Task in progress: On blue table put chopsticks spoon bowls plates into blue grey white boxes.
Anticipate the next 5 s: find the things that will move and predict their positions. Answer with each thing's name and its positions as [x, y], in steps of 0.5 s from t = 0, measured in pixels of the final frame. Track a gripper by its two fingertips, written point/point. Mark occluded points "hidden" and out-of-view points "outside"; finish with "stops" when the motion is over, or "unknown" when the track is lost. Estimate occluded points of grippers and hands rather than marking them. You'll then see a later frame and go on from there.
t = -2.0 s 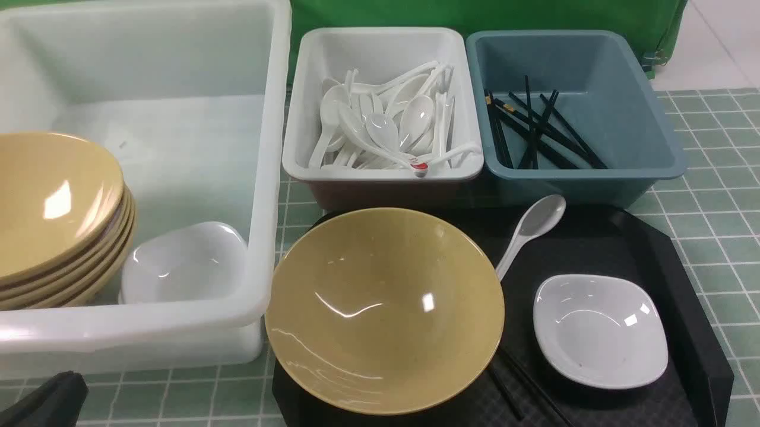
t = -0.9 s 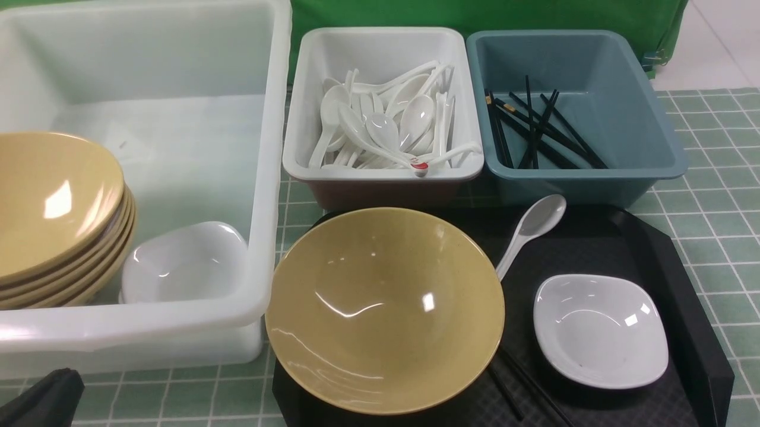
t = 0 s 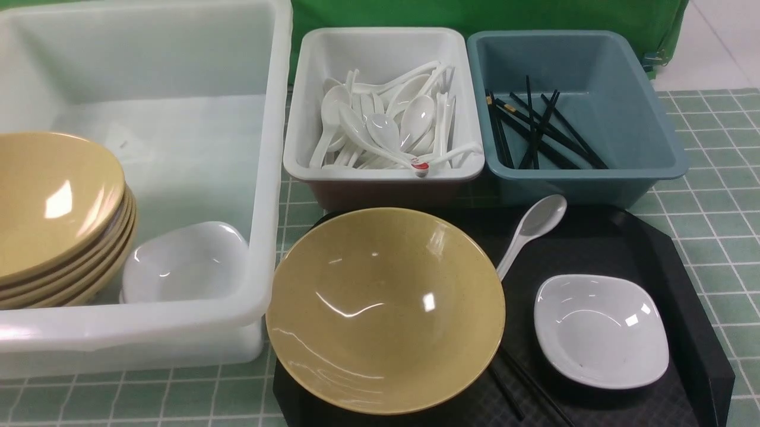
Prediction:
large yellow bowl: [385, 311] [385, 311] [385, 311] [424, 317] [443, 320] [444, 318] [460, 310] [411, 230] [105, 87] [25, 190] [18, 194]
black chopstick with gold band: [507, 356] [507, 356] [507, 356] [511, 356] [513, 356] [516, 356] [522, 356] stops
black chopstick: [463, 325] [463, 325] [463, 325] hidden hidden hidden hidden hidden [479, 314] stops
robot's left gripper: outside [146, 84]/[146, 84] [445, 276]/[445, 276] [486, 337]/[486, 338] [518, 271]/[524, 275] [373, 227]/[404, 253] [379, 257]/[397, 273] [428, 153]/[429, 153] outside outside outside
robot's right gripper: outside outside [703, 347]/[706, 345] [700, 336]/[704, 335] [700, 336]/[704, 335] [700, 336]/[704, 334] [700, 336]/[704, 334] [698, 337]/[702, 335] [698, 334]/[702, 332] stops

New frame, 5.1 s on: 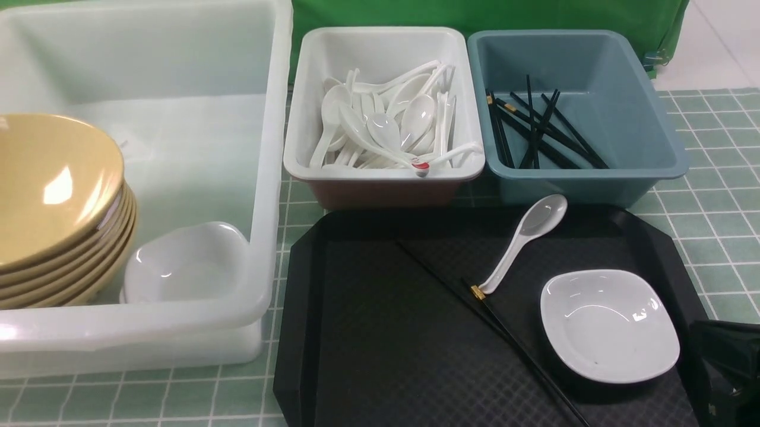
small white dish: [609, 325] [609, 325] [603, 324] [547, 314] [315, 273] [177, 252] [180, 262] [182, 269] stops
white soup spoon: [525, 241] [525, 241] [525, 241] [525, 241] [525, 241] [525, 241] [525, 241] [522, 241] [509, 244] [507, 244] [466, 194]
robot's left gripper: outside [224, 204]/[226, 204] [129, 277]/[130, 277] [36, 256]/[37, 257] [36, 254]/[37, 254] [36, 253]/[36, 253] [34, 251]/[35, 252] [36, 253]/[37, 254] [39, 256]/[40, 256] stops
robot's right gripper: [697, 335]/[701, 334] [648, 322]/[675, 306] [625, 324]/[665, 315] [626, 273]/[633, 271] [278, 82]/[286, 77] [189, 229]/[222, 198] [490, 209]/[532, 192] [495, 231]/[534, 232] [487, 267]/[507, 263] [521, 281]/[527, 278] [421, 38]/[430, 35]

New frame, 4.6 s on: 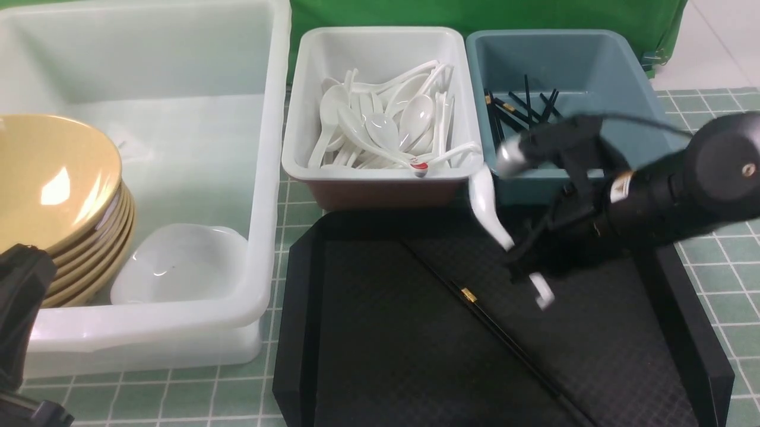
white soup spoon: [505, 234] [452, 180] [400, 126] [382, 108] stops
black chopstick with gold band: [526, 353] [526, 353] [526, 353] [538, 328] [555, 289] [571, 199] [582, 30] [540, 128] stops
black chopstick: [480, 317] [480, 317] [480, 317] [480, 319] [480, 323] [480, 326] [480, 326] [480, 326] [479, 342] [537, 95] [550, 98]
robot's right gripper: [512, 258]/[518, 254] [399, 72]/[412, 67] [454, 179]/[479, 165] [492, 337]/[510, 322] [494, 334]/[501, 329] [535, 42]/[546, 35] outside [462, 289]/[480, 273] [449, 315]/[453, 310] [479, 29]/[484, 25] [531, 27]/[564, 18]

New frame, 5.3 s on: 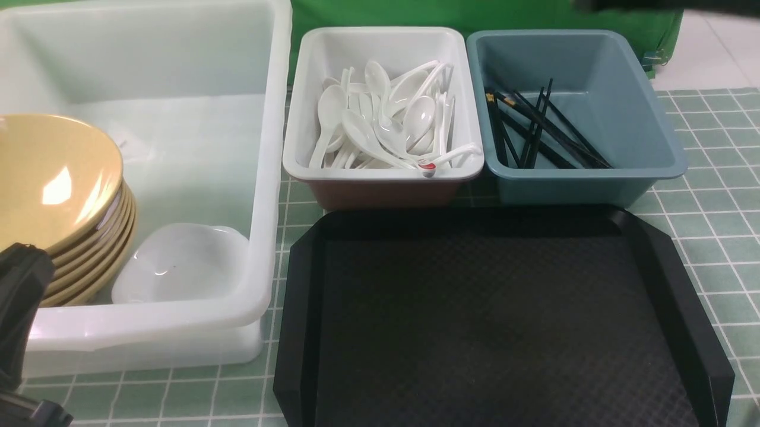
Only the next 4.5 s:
robot's left gripper: [39, 257]/[40, 257] [39, 257]/[40, 257] [40, 257]/[40, 257] [42, 259]/[43, 260] [44, 261]/[45, 261] [42, 265]/[43, 265] [47, 352]/[48, 353] [69, 385]/[69, 385] stops

